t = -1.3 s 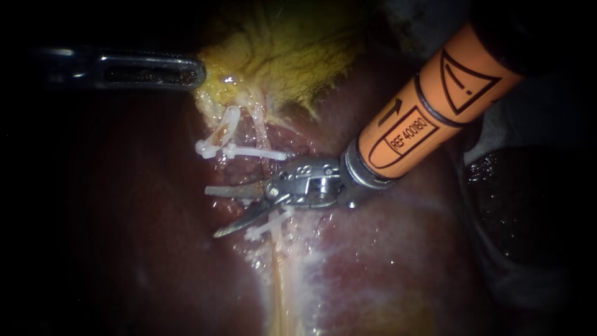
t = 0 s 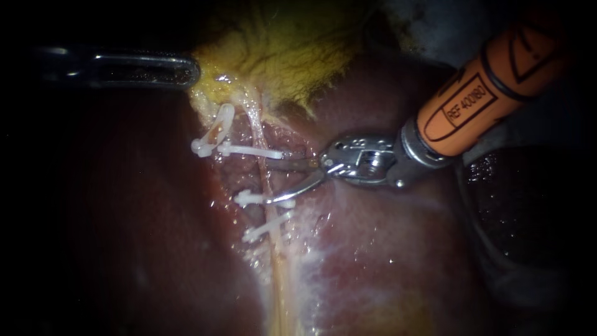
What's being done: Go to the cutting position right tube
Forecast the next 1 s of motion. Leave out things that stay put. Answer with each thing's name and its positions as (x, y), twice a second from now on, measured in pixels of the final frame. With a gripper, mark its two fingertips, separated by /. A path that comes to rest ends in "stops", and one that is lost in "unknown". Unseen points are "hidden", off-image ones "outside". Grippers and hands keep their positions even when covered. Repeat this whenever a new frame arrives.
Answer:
right gripper: (264, 163)/(265, 201) (222, 170)/(234, 204) (203, 179)/(225, 215)

